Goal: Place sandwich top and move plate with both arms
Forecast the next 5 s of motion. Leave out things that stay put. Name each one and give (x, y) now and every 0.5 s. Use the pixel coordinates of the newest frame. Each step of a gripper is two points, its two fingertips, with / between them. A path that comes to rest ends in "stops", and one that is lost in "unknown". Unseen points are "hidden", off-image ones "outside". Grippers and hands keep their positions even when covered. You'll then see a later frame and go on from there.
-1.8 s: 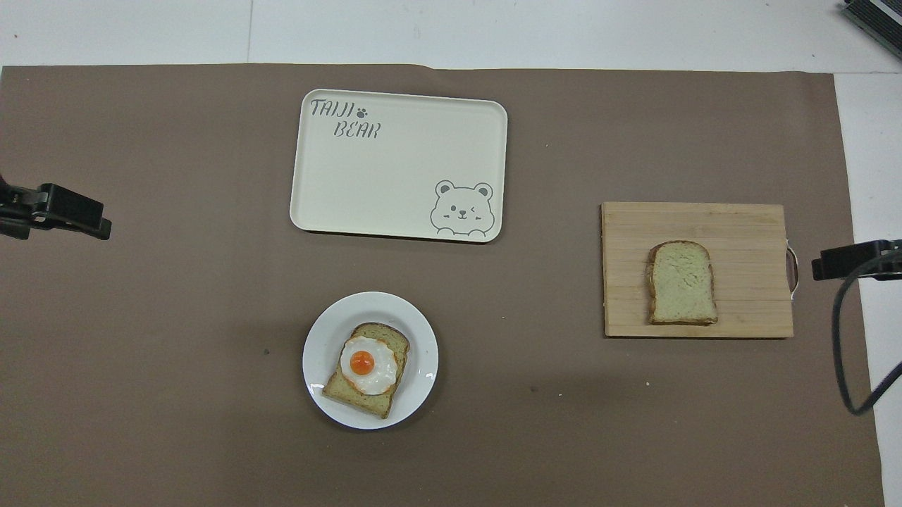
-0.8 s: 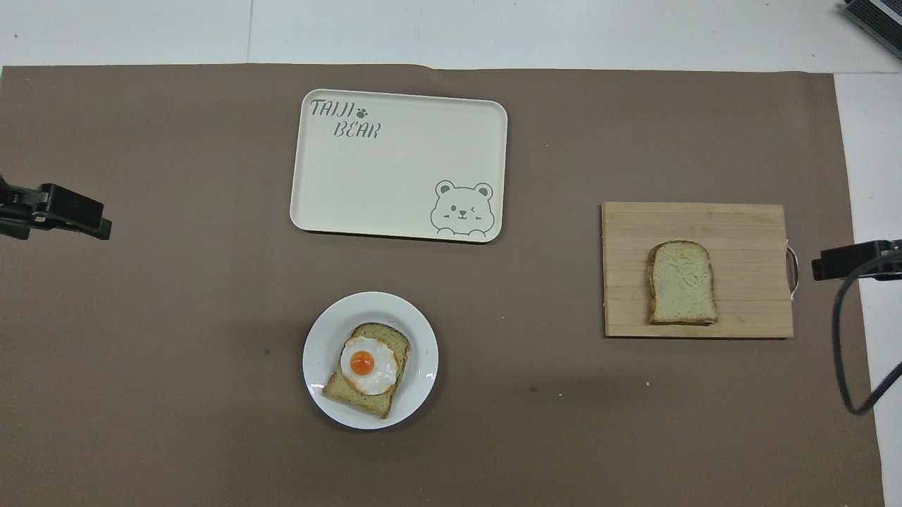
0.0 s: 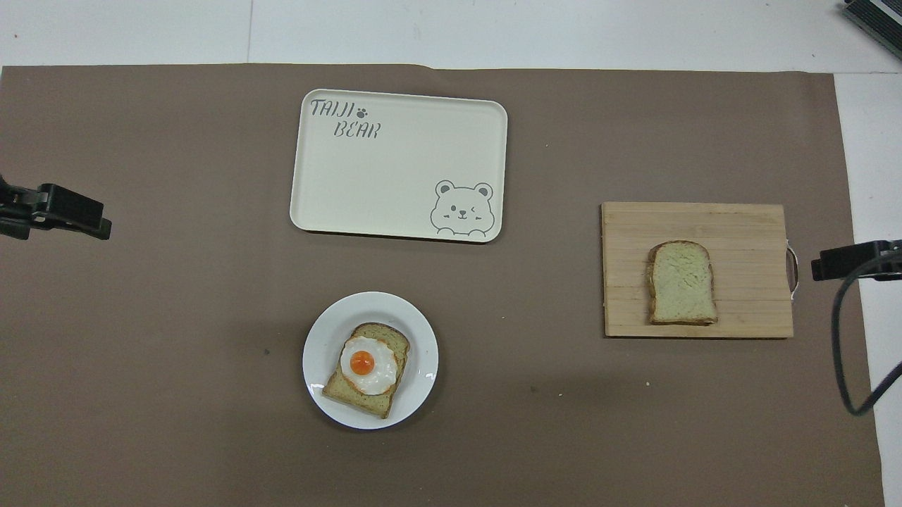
robot's right gripper: outside/(826, 267) outside/(822, 269) outside/(822, 269) outside/(821, 269) outside/(820, 271) (870, 257)/(796, 263) (818, 240)/(754, 244) (777, 226)/(722, 227) (741, 236)/(693, 231) (741, 248)/(695, 246) (726, 253)/(693, 252)

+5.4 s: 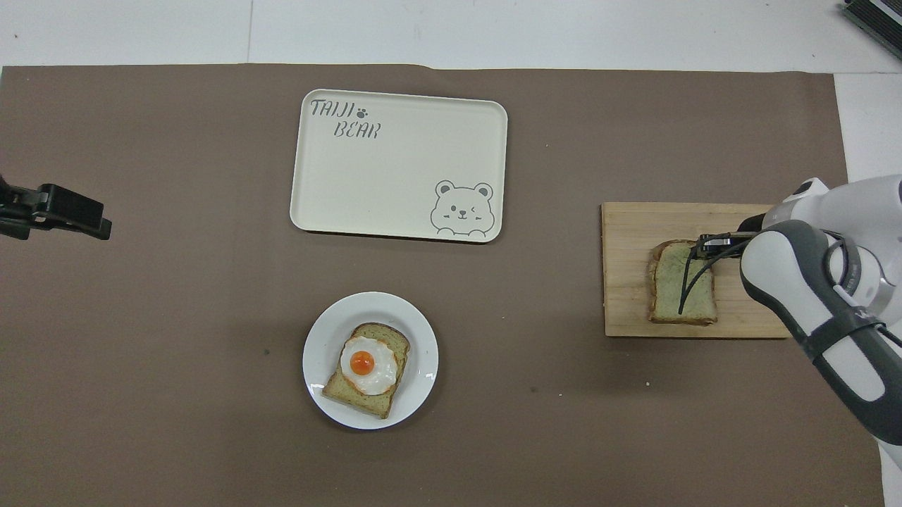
plain bread slice: (684, 282) (682, 279) (683, 272) (673, 277) (613, 296) (513, 308) (412, 322) (370, 343) (364, 355) (369, 352) (371, 348)
robot's right gripper: (709, 252)/(699, 251) (707, 251)/(702, 251) (710, 242)/(706, 242) (715, 241)/(711, 241) (662, 260)/(658, 260) (552, 276)/(548, 275) (453, 290)/(449, 289) (398, 316)/(394, 315) (400, 328)/(396, 328) (402, 320)/(399, 320) (410, 317)/(384, 318)

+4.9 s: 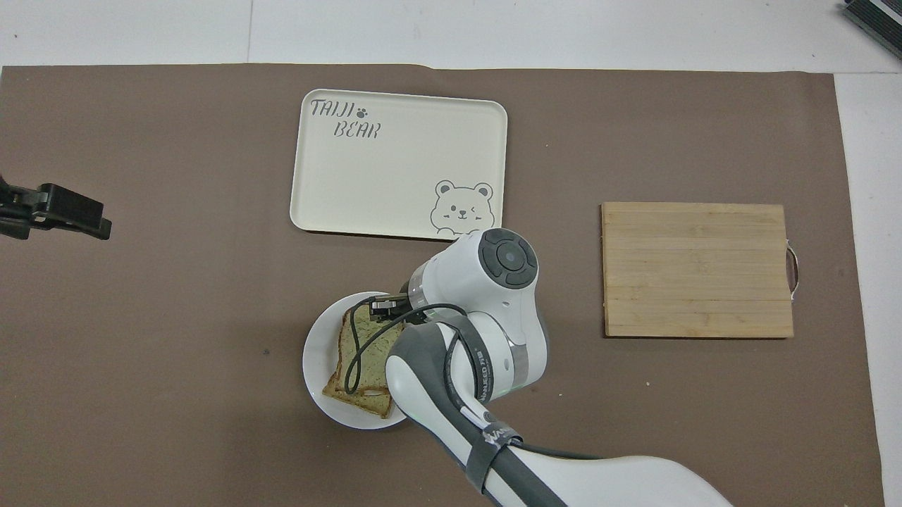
plain bread slice: (371, 348) (372, 347) (372, 346) (372, 346) (372, 346) (372, 346) (373, 346) (376, 350) (377, 335) (379, 281) (383, 226)
white round plate: (371, 361) (371, 361) (371, 361) (371, 361) (371, 361) (371, 361) (372, 361) (373, 359) (374, 340) (376, 288) (382, 234)
toast with fried egg: (368, 369) (368, 369) (368, 369) (368, 369) (368, 369) (368, 369) (369, 369) (370, 368) (370, 351) (372, 299) (377, 245)
robot's left gripper: (102, 230)/(25, 231) (97, 230)/(20, 231) (145, 268)/(83, 275) (246, 313)/(194, 315) (311, 349)/(269, 349) (325, 365)/(298, 361) (328, 365)/(314, 362) (332, 365)/(330, 365) (330, 346)/(328, 346) (330, 292)/(328, 293) (330, 242)/(328, 243)
robot's right gripper: (408, 317)/(388, 317) (451, 284)/(400, 295) (545, 232)/(491, 241) (623, 222)/(564, 225) (696, 212)/(632, 211) (790, 207)/(718, 208) (855, 217)/(776, 216) (887, 224)/(804, 221) outside/(821, 232) (898, 238)/(813, 236) (898, 239)/(813, 236)

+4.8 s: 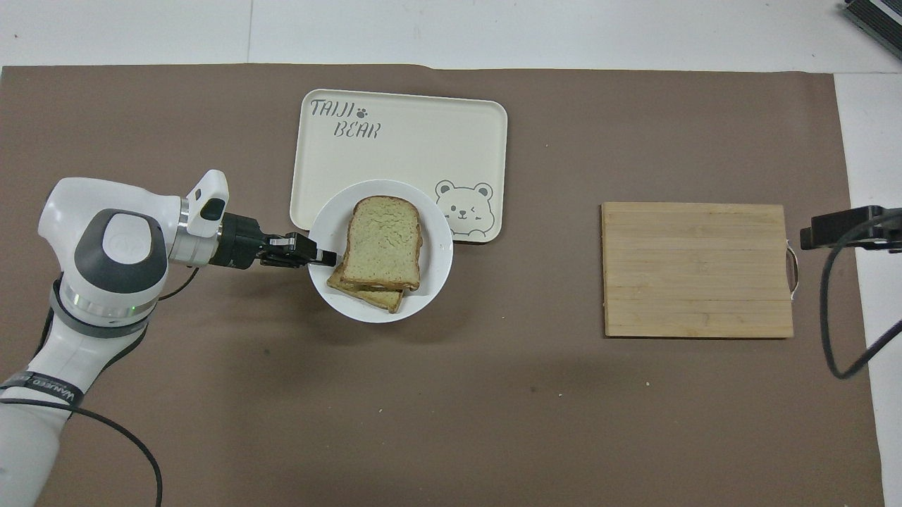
plain bread slice: (382, 244) (385, 201) (398, 181) (407, 162) stops
white round plate: (381, 251) (384, 211) (395, 190) (403, 171) stops
toast with fried egg: (375, 262) (379, 221) (391, 199) (400, 179) stops
robot's left gripper: (334, 259)/(332, 260) (338, 220)/(336, 221) (351, 197)/(349, 198) (361, 176)/(359, 178) (361, 176)/(359, 177) (361, 171)/(343, 182) (310, 157)/(273, 173) (198, 184)/(140, 185) (104, 213)/(28, 204) (88, 231)/(9, 222) (83, 233)/(5, 227)

